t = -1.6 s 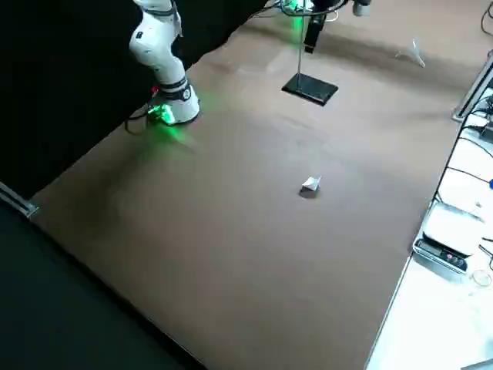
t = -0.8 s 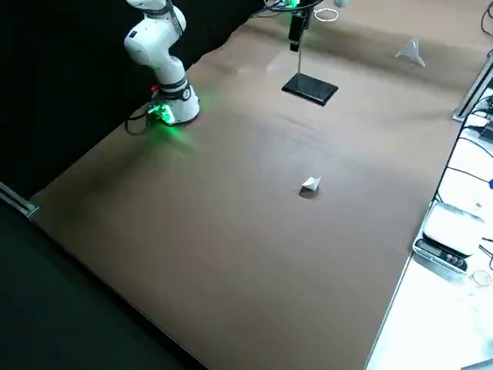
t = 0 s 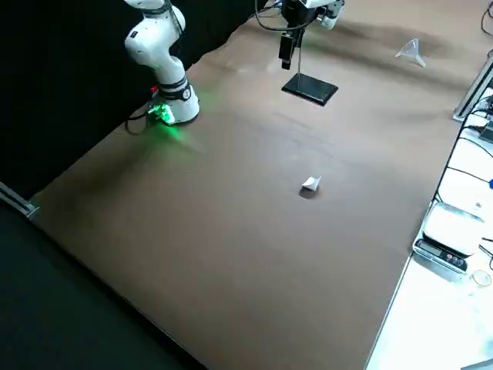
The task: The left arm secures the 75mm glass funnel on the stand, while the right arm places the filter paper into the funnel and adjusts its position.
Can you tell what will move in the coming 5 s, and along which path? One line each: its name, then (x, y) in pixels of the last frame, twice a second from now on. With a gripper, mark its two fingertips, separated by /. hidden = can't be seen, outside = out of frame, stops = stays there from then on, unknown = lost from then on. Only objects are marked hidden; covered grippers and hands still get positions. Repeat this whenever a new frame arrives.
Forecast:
clear glass funnel: (412, 52) (412, 52) (412, 52) (412, 52) (412, 52) (413, 52) (413, 52) (415, 54) (418, 56) (425, 47) (428, 34)
left gripper: (285, 69)/(288, 59) (289, 75)/(292, 65) (294, 87)/(297, 76) (307, 131)/(311, 121) (311, 155)/(314, 145) (313, 174)/(313, 162) (315, 193)/(312, 180) (314, 193)/(312, 182) (313, 193)/(311, 183) (312, 195)/(311, 188) (312, 196)/(310, 191)
right gripper: outside outside (404, 35)/(425, 31) (405, 39)/(425, 35) (407, 41)/(424, 38) (410, 43)/(423, 41) (413, 44)/(421, 43) (416, 43)/(421, 43) (419, 42)/(421, 42) (426, 34)/(428, 34) (429, 22)/(432, 21)

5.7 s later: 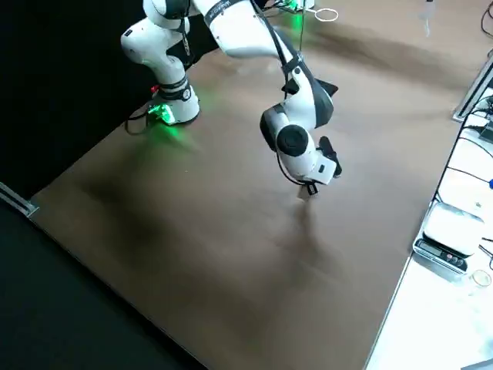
clear glass funnel: (427, 15) (418, 11) (411, 10) (409, 11) (408, 12) (408, 13) (408, 14) (409, 14) (411, 8) (412, 5) hidden
white folded filter paper: (308, 183) (302, 151) (298, 113) (294, 66) (296, 45) (300, 29) (303, 16) stops
left gripper: (312, 193)/(310, 190) (307, 164)/(306, 160) (303, 128)/(302, 124) (300, 82)/(299, 79) (301, 59)/(301, 56) (304, 42)/(304, 39) (306, 27)/(306, 25) stops
right gripper: (428, 2)/(431, 2) outside outside outside outside outside (408, 6)/(411, 6) (409, 2)/(412, 2) outside outside outside

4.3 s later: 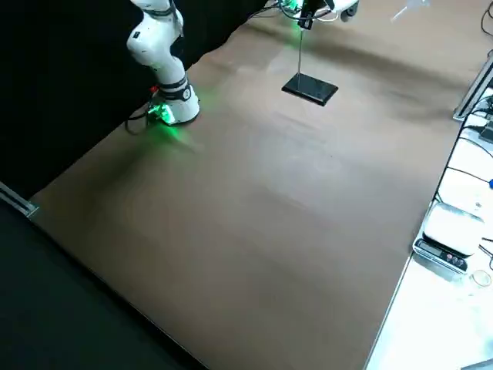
clear glass funnel: (412, 5) hidden hidden hidden hidden hidden hidden hidden hidden hidden (331, 7)

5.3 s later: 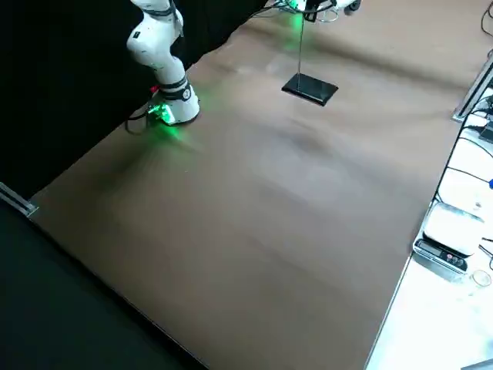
clear glass funnel: (330, 8) (330, 11) (329, 13) (328, 16) (327, 19) stops
white folded filter paper: (305, 7) hidden hidden hidden hidden (326, 2) (326, 7) (327, 13) stops
left gripper: (310, 22)/(310, 19) outside outside outside outside (334, 9)/(334, 6) (333, 13)/(333, 10) (332, 18)/(332, 15) (322, 34)/(324, 28) (310, 53)/(313, 44) (305, 56)/(308, 46)

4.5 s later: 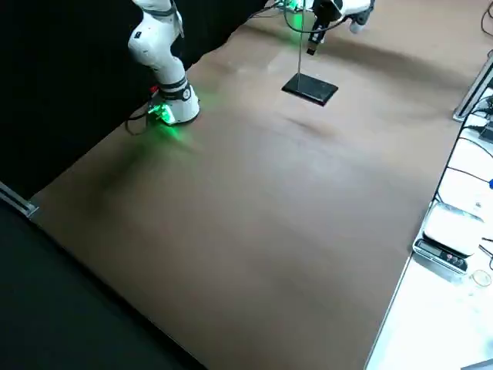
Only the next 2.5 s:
left gripper: (310, 55)/(313, 45) (305, 56)/(308, 46) (300, 57)/(303, 47) (296, 58)/(299, 48) stops

